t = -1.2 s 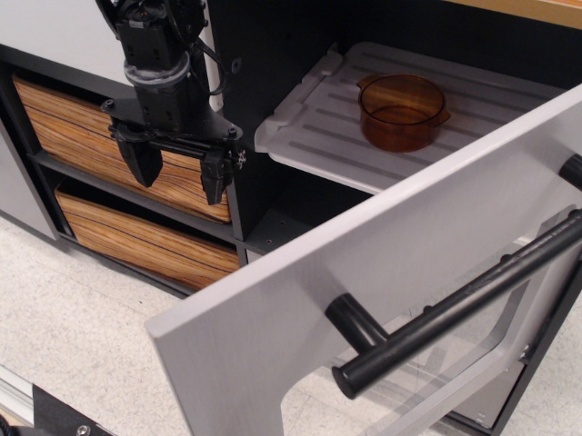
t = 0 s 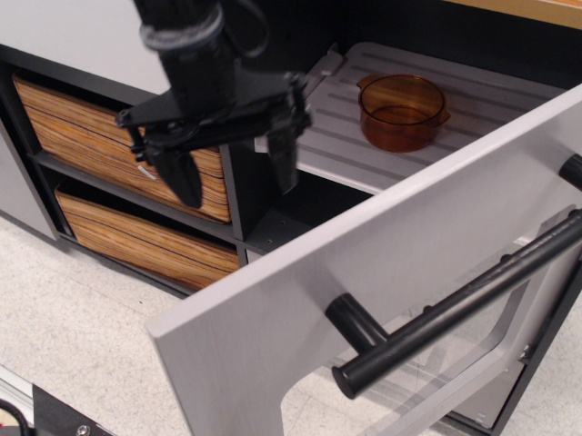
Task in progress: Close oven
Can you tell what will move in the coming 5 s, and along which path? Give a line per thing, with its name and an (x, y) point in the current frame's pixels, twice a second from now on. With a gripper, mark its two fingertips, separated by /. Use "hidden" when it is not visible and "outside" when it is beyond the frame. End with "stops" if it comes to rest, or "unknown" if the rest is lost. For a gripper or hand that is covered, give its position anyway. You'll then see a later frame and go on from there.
grey oven door with black handle: (386, 316) (386, 316) (386, 316) (386, 316) (375, 302) (356, 239) (357, 211) (362, 190) (371, 173) (383, 162) (391, 154)
black robot gripper: (195, 206)/(287, 191) (283, 183)/(393, 142) (371, 159)/(498, 93) (436, 237)/(570, 177) (410, 279)/(535, 233) (330, 194)/(442, 152) (305, 200)/(407, 173) (294, 228)/(387, 218) (294, 226)/(381, 224) (310, 179)/(395, 170) (319, 151)/(403, 138)

